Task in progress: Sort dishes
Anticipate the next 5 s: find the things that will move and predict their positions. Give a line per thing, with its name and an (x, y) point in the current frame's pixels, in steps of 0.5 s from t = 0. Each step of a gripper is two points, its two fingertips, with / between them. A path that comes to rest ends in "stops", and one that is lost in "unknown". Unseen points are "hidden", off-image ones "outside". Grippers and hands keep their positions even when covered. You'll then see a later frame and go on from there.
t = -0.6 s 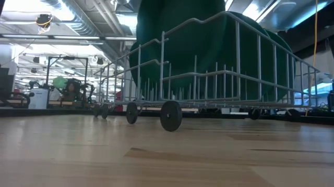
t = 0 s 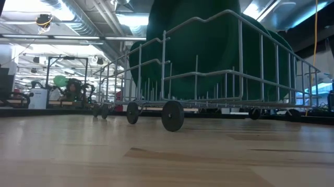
green plate: (193, 34) (186, 36) (179, 38) stops
robot's left gripper: outside outside outside outside outside outside (127, 28)/(126, 11) (133, 44)/(128, 31) (91, 58)/(84, 49) (97, 45)/(91, 41) (90, 76)/(83, 77)

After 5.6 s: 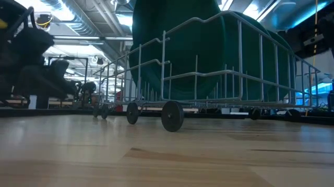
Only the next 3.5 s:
green plate: (178, 40) (178, 40) (178, 40) (178, 40) (178, 40) (178, 40) (172, 43) (170, 44)
wheeled wire dish rack: (207, 74) (207, 74) (207, 74) (207, 74) (207, 74) (207, 74) (201, 75) (199, 75)
robot's left gripper: (74, 97)/(65, 101) (81, 61)/(73, 60) (79, 35)/(73, 30) stops
robot's right gripper: outside outside outside outside outside outside (322, 50)/(301, 56) (314, 52)/(295, 57)

